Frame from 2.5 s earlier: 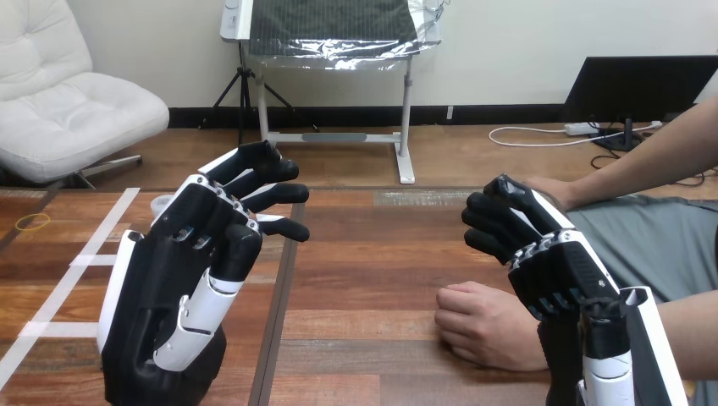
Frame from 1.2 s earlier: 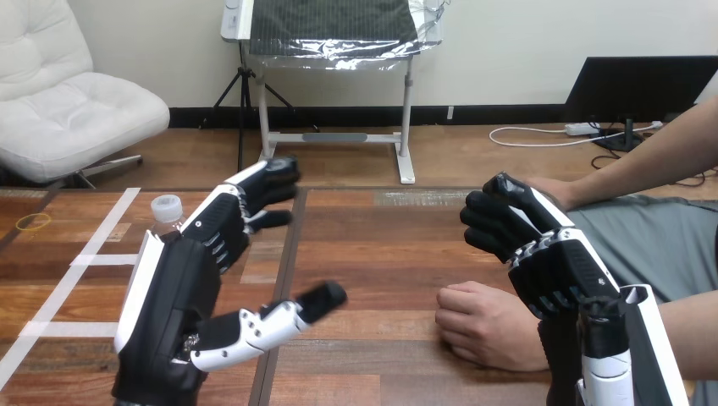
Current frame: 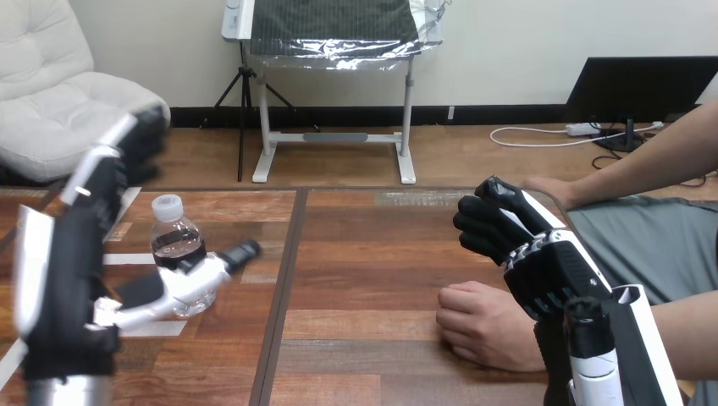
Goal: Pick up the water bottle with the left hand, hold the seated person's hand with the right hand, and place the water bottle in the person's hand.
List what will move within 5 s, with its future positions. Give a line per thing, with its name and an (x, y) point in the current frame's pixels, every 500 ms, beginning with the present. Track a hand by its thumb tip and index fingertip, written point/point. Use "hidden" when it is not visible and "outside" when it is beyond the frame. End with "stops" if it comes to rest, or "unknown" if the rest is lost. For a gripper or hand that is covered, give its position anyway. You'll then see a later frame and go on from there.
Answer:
left robot hand: (258, 247)/(162, 111) (221, 219)/(118, 88) (201, 198)/(92, 73) (198, 189)/(89, 73) (202, 186)/(98, 81) (206, 182)/(107, 88) (206, 188)/(112, 103) (208, 194)/(111, 112) (208, 201)/(110, 123) (212, 206)/(116, 133) (216, 209)/(121, 144)

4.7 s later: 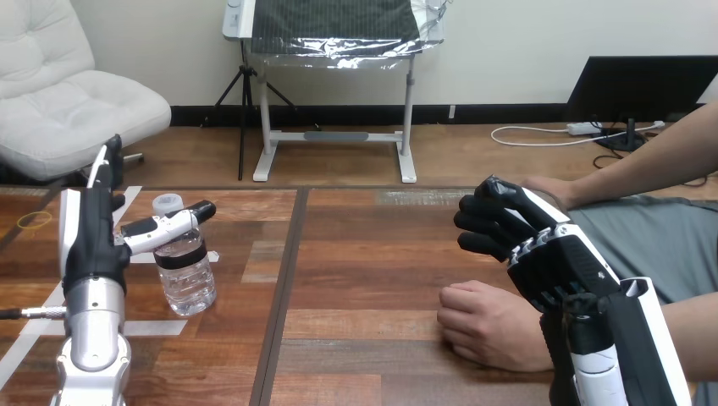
clear plastic water bottle: (182, 257) (182, 257) (182, 257) (182, 257) (182, 257) (182, 257) (182, 257) (182, 256) (185, 255) (193, 255) (198, 257)
left robot hand: (214, 207)/(118, 137) (217, 210)/(123, 148) (215, 206)/(133, 160) (218, 203)/(144, 172) (221, 208)/(149, 182) (224, 214)/(152, 190) (232, 219)/(159, 194) (239, 223)/(166, 195) (243, 224)/(173, 198) (251, 229)/(188, 204) (254, 232)/(208, 208)

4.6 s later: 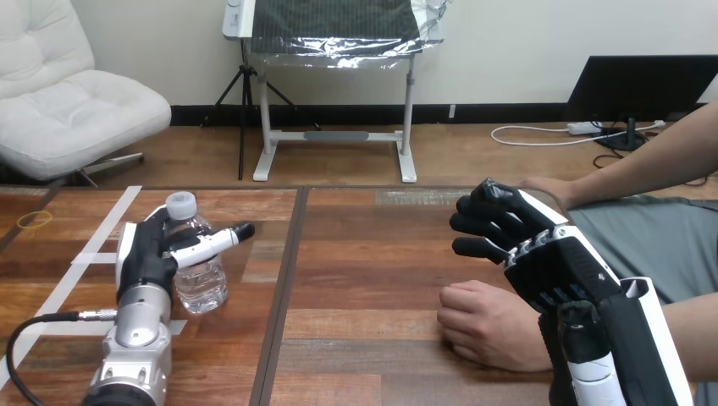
clear plastic water bottle: (195, 255) (199, 258) (193, 262) (190, 262) (187, 261) (187, 275) (187, 293) (184, 309) (182, 325) (175, 301) (170, 271)
left robot hand: (252, 230)/(191, 205) (255, 232)/(212, 209) (245, 229)/(217, 219) (244, 229)/(215, 218) (242, 228)/(211, 216) (242, 238)/(210, 227) (243, 253)/(210, 242) (239, 265)/(208, 255) (236, 278)/(205, 269) (231, 253)/(199, 244) (228, 224)/(195, 214)
right robot hand: (577, 305)/(473, 192) (577, 305)/(473, 192) (577, 305)/(473, 192) (570, 304)/(470, 194) (563, 300)/(467, 195) (549, 284)/(471, 202) (536, 273)/(478, 211) (528, 284)/(494, 215) (519, 294)/(510, 220) (536, 308)/(534, 225) (553, 314)/(556, 225)

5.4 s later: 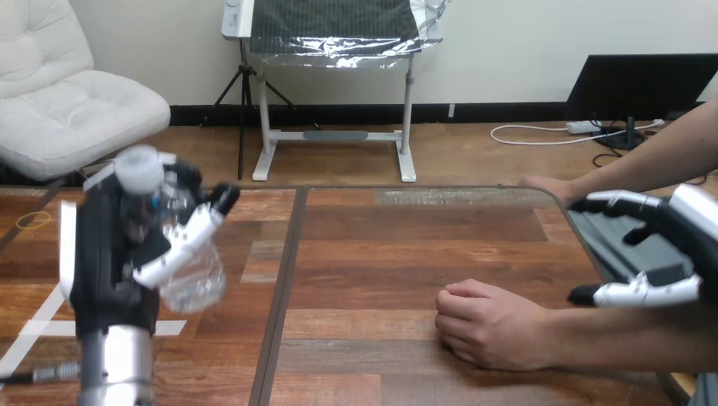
clear plastic water bottle: (173, 231) (178, 200) (184, 168) (186, 156) stops
left robot hand: (236, 188)/(200, 177) (245, 158)/(206, 143) (254, 127)/(213, 108) (259, 115)/(216, 95) (259, 116)/(218, 95) (260, 116)/(220, 96) (261, 117)/(221, 96) (260, 116)/(219, 96) (257, 115)/(217, 96) stops
right robot hand: (570, 296)/(569, 206) (576, 307)/(566, 214) (582, 318)/(564, 222) (585, 326)/(562, 231) (585, 334)/(559, 240) (585, 342)/(556, 249) (588, 350)/(554, 257) (593, 356)/(558, 264) (595, 361)/(559, 272) (597, 367)/(560, 279) (599, 376)/(561, 286)

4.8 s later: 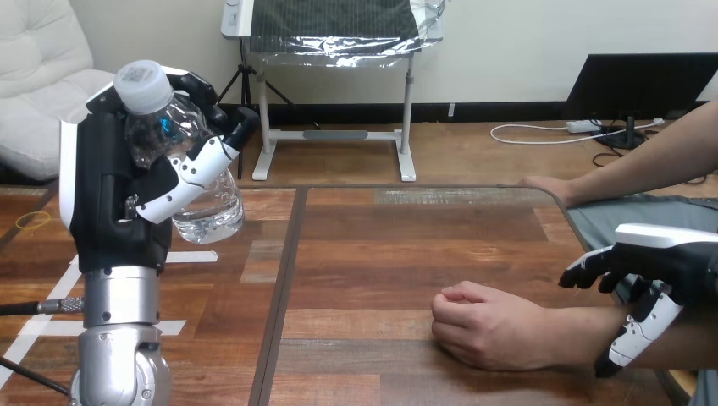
left robot hand: (254, 114)/(214, 96) (255, 114)/(215, 96) (255, 114)/(215, 96) (253, 113)/(214, 96) (252, 112)/(213, 95) (248, 111)/(209, 94) (245, 110)/(208, 93) (244, 110)/(207, 93) (242, 109)/(205, 93) (239, 107)/(202, 92) (235, 106)/(198, 91)
right robot hand: (598, 372)/(560, 283) (601, 382)/(562, 290) (606, 394)/(561, 299) (601, 397)/(560, 304) (596, 399)/(560, 309) (588, 395)/(563, 309) (588, 394)/(568, 312) (584, 389)/(573, 314) stops

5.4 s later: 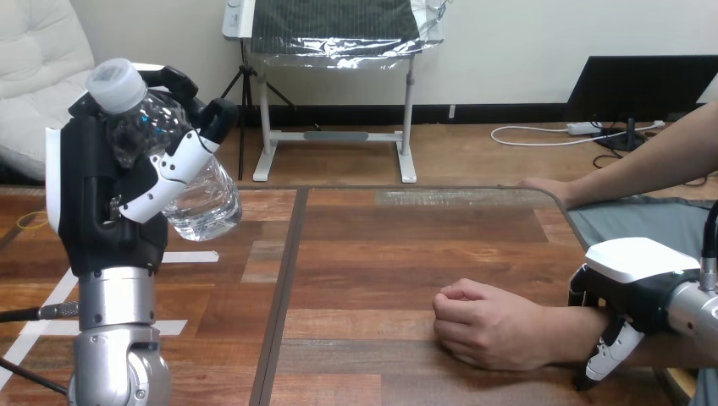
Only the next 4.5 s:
clear plastic water bottle: (171, 155) (168, 155) (164, 155) (162, 155) (164, 151) (168, 144) (179, 146) (196, 154) (213, 155) (229, 154)
left robot hand: (231, 105)/(195, 90) (228, 104)/(193, 90) (225, 103)/(189, 90) (223, 102)/(187, 89) (226, 100)/(189, 86) (232, 95)/(195, 79) (246, 100)/(208, 82) (262, 111)/(223, 92) (277, 111)/(239, 94) (291, 110)/(254, 94)
right robot hand: (578, 386)/(571, 310) (583, 385)/(566, 308) (585, 385)/(565, 306) (583, 384)/(564, 306) (578, 384)/(566, 307) (575, 387)/(569, 307) (574, 381)/(569, 301) (573, 369)/(568, 288) (569, 355)/(567, 272) (565, 345)/(563, 262)
human hand (nearer) on the left: (441, 290)/(438, 305) (440, 290)/(437, 305) (440, 289)/(436, 305) (441, 289)/(436, 305) (442, 289)/(437, 305) (443, 289)/(438, 305) (442, 284)/(434, 300) (439, 271)/(428, 289) (436, 244)/(413, 266) (434, 221)/(397, 252)

